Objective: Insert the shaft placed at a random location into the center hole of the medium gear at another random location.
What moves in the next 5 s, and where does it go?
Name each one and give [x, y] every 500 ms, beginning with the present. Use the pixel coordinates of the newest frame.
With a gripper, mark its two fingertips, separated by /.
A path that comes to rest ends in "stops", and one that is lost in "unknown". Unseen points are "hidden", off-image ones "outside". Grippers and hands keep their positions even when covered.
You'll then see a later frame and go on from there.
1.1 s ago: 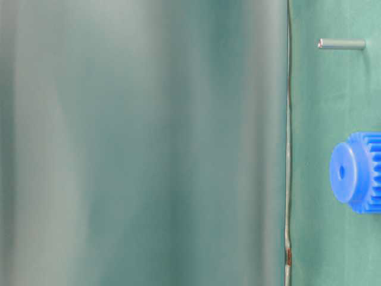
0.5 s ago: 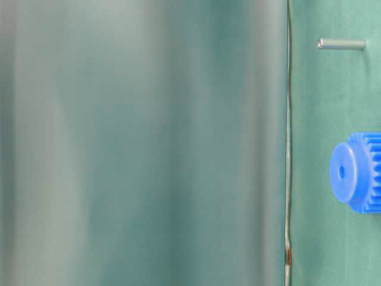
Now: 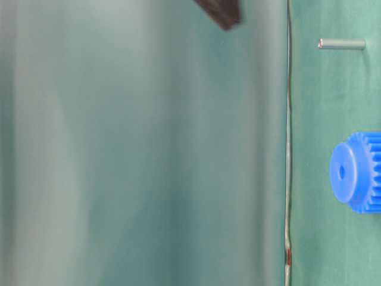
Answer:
silver metal shaft: [342, 44] [342, 44] [341, 44] [340, 44] [316, 46] [279, 53] [282, 85] [287, 154] [297, 171] [309, 173] [314, 174]
black robot gripper: [227, 29]/[238, 22] [291, 42]/[283, 37] [327, 50]/[314, 47] [322, 51]/[318, 50] [297, 53]/[293, 51] [260, 59]/[256, 57] [262, 91]/[259, 89] [265, 161]/[262, 158] [275, 181]/[272, 177] [287, 185]/[284, 181] [292, 188]/[289, 184]

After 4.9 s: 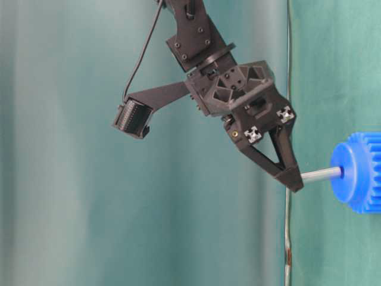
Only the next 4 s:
silver metal shaft: [318, 175] [299, 171] [310, 176] [321, 176] [319, 175] [322, 175] [350, 173] [358, 172] [358, 172]
black robot gripper: [297, 189]/[293, 185] [277, 182]/[274, 179] [287, 188]/[283, 184] [298, 190]/[295, 186] [296, 188]/[293, 183] [299, 187]/[296, 182] [328, 183]/[324, 179] [337, 182]/[333, 178] [331, 189]/[315, 176]

